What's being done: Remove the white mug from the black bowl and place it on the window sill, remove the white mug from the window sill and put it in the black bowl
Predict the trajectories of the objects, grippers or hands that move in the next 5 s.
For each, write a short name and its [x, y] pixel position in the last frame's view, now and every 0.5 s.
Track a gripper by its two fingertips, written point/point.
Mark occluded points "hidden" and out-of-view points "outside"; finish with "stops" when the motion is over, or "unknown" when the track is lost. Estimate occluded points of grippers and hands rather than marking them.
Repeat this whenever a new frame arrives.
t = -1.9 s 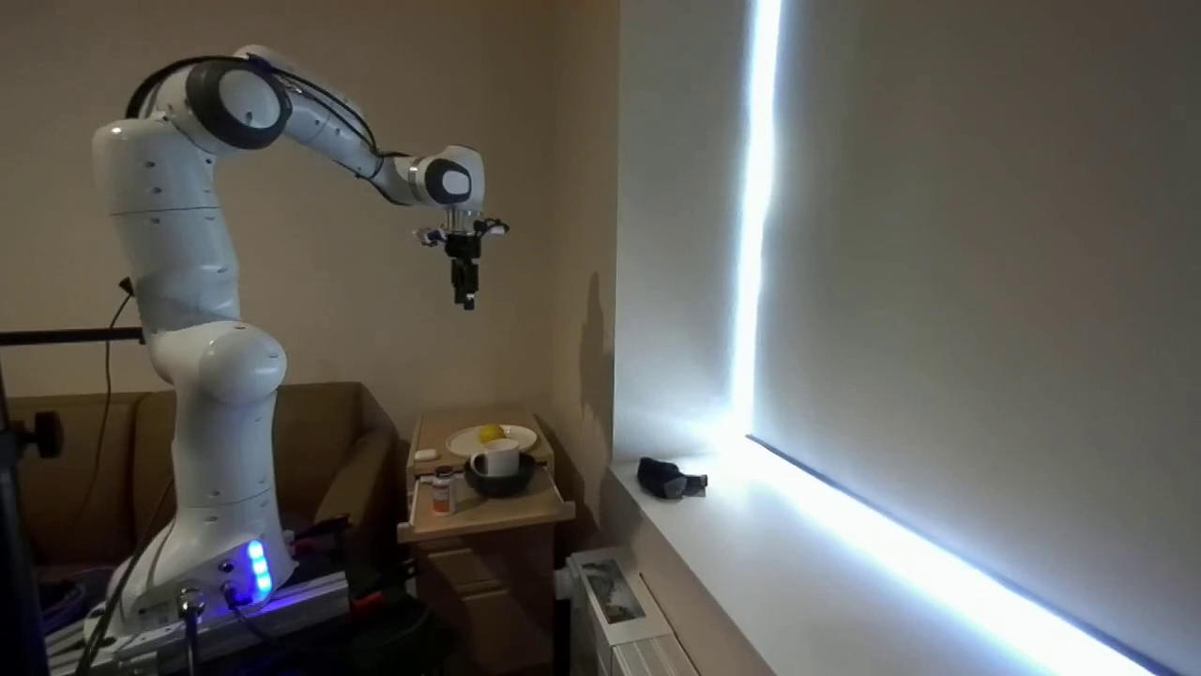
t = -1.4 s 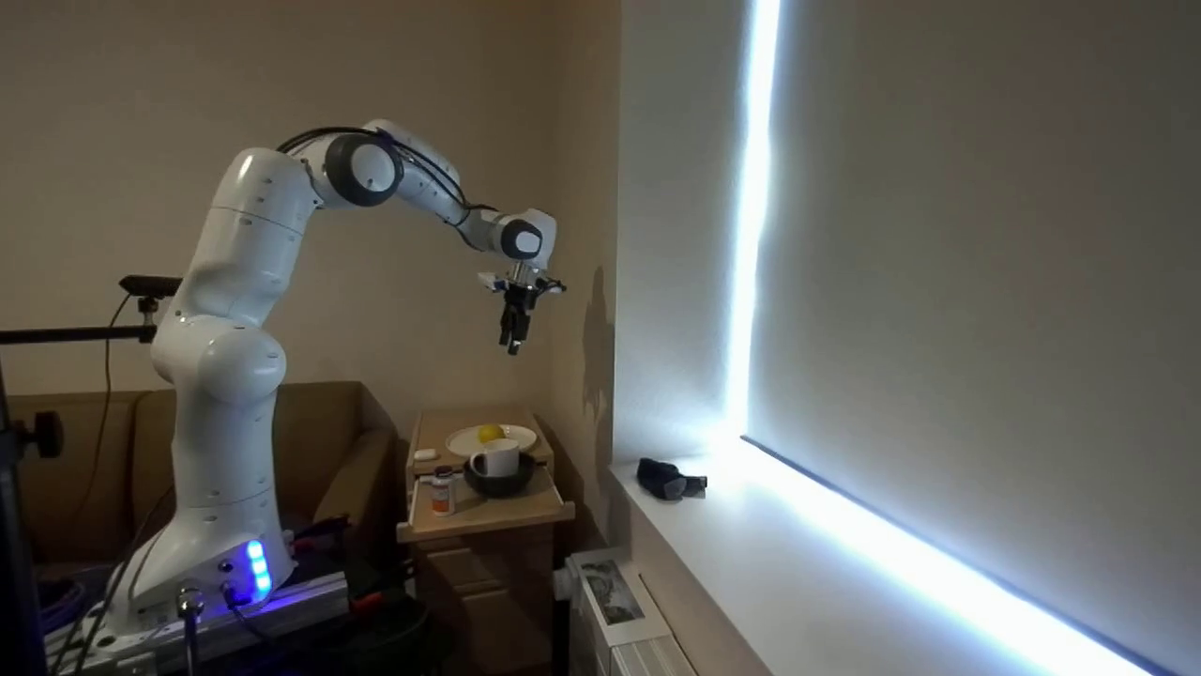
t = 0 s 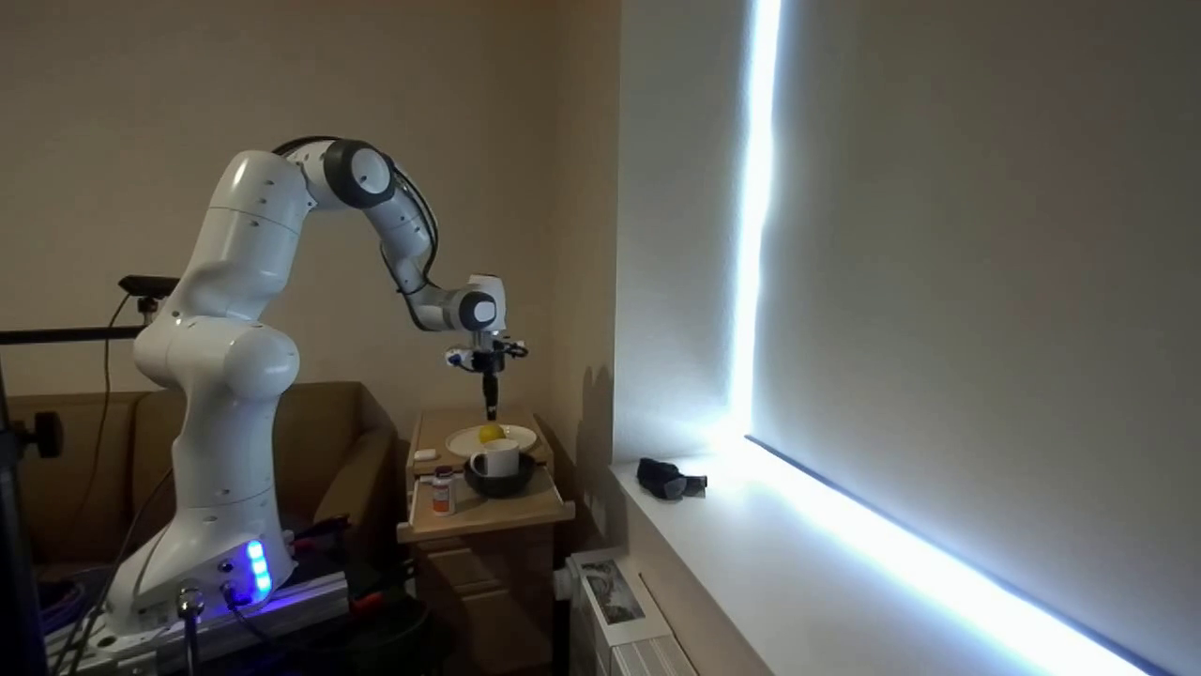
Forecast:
white mug: [499, 460] [499, 460] [499, 460] [499, 460] [500, 460] [501, 456] [500, 436] [492, 432] [509, 448] [551, 472] [593, 495]
gripper: [493, 419]/[491, 409] [490, 439]/[492, 430] [490, 456]/[498, 445] [495, 463]/[503, 451] [497, 463]/[501, 458] [499, 460]/[500, 459] [508, 435]/[508, 434] [489, 428]/[489, 427] [483, 428]/[483, 427] [534, 477]/[535, 476] [584, 492]/[586, 492]

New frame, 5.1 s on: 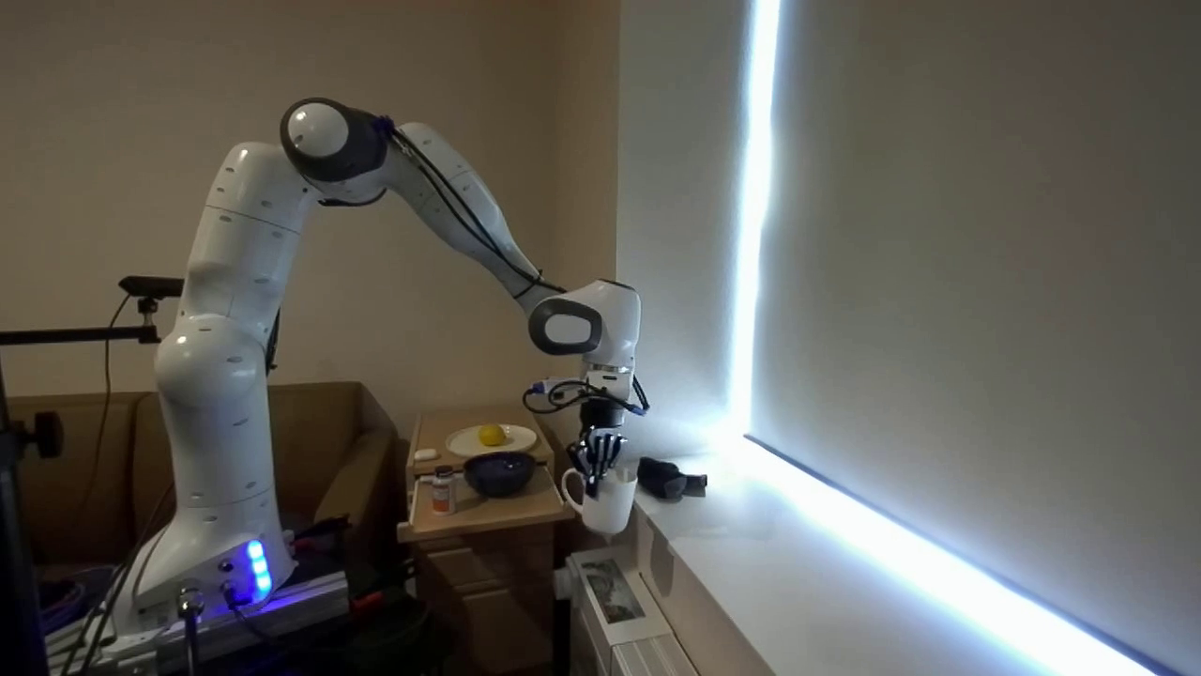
white mug: [604, 501] [670, 487] [688, 492] [694, 501] [700, 511] stops
gripper: [592, 496]/[594, 495] [659, 482]/[661, 481] [665, 487]/[668, 486] [677, 487]/[680, 486] [680, 504]/[682, 504] [673, 505]/[687, 503] [676, 459]/[717, 453] [651, 405]/[699, 399] [652, 430]/[699, 424] [650, 470]/[697, 465] [647, 480]/[693, 475]

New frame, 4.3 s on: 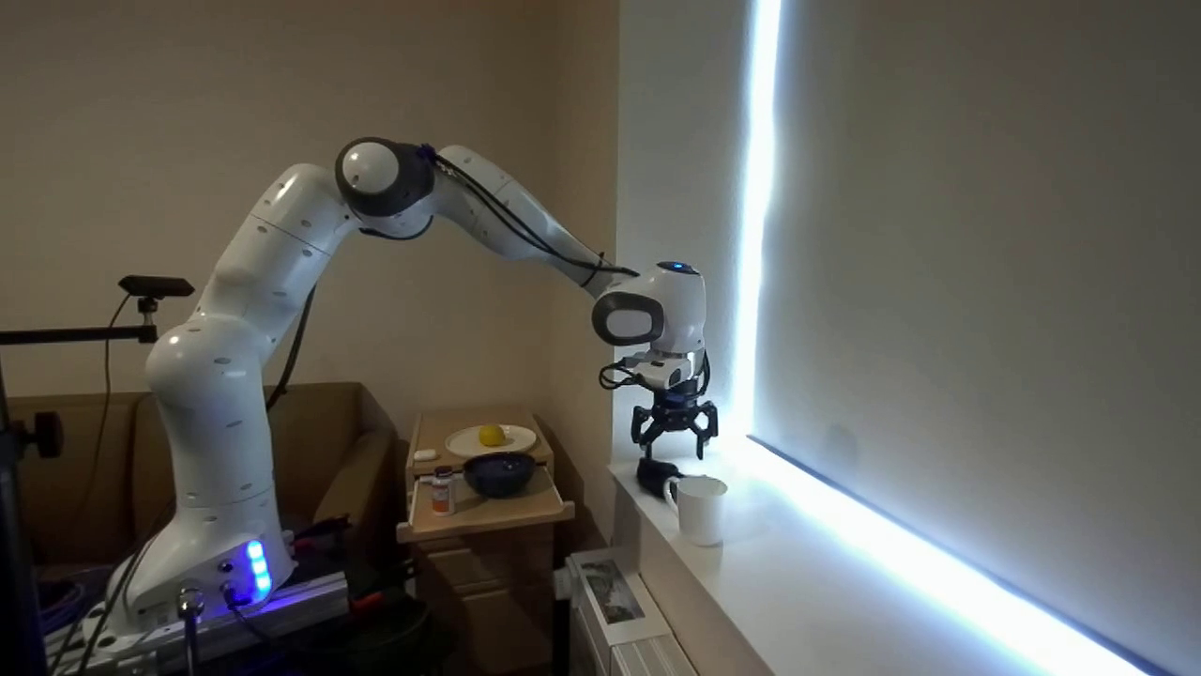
white mug: [700, 511] [700, 511] [700, 511] [700, 511] [700, 511] [704, 508] [702, 471] [652, 417] [607, 398] [548, 385] [512, 377]
gripper: [651, 463]/[698, 458] [648, 474]/[695, 469] [659, 498]/[705, 489] [659, 502]/[705, 493] [668, 505]/[695, 500] [681, 506]/[684, 505] [681, 468]/[683, 467] [622, 407]/[624, 406] [599, 412]/[601, 412] [532, 392]/[533, 391] [512, 377]/[513, 376]

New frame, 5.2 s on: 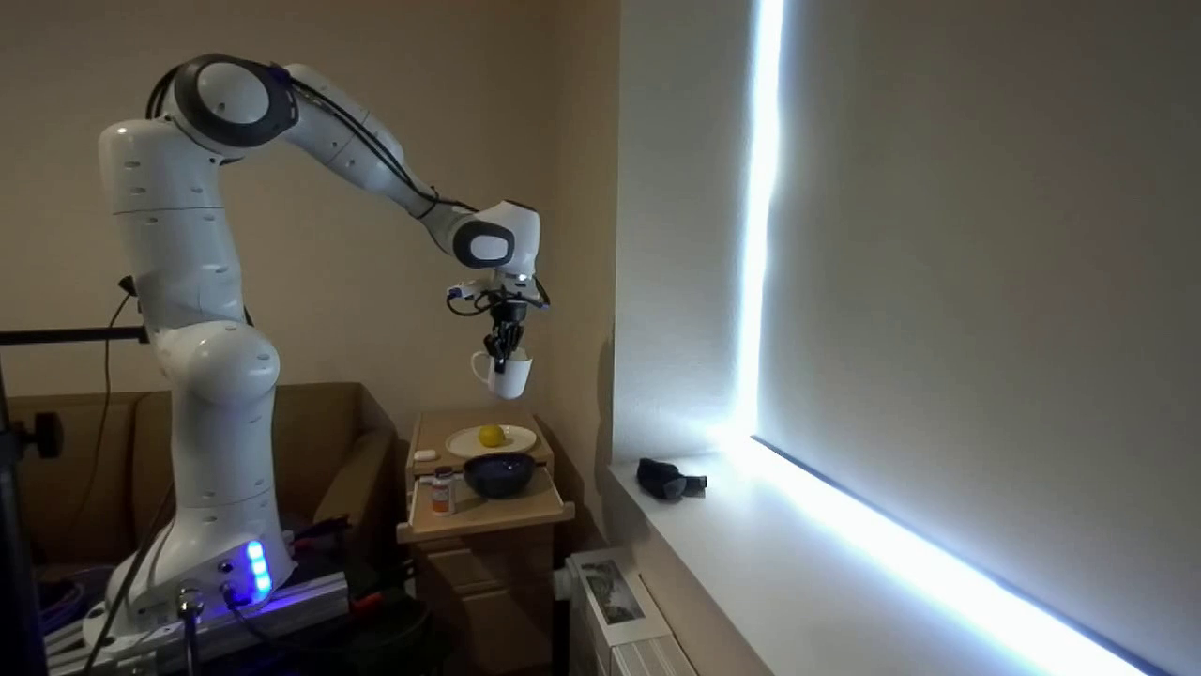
white mug: [507, 376] [486, 379] [483, 393] [482, 408] [482, 423] [491, 438] [495, 449] [495, 453] stops
gripper: [501, 372]/[503, 371] [484, 376]/[484, 375] [484, 382]/[485, 381] [481, 401]/[482, 400] [479, 416]/[479, 415] [486, 437]/[487, 436] [489, 447]/[490, 446] [490, 448]/[491, 447] [486, 459]/[487, 459] stops

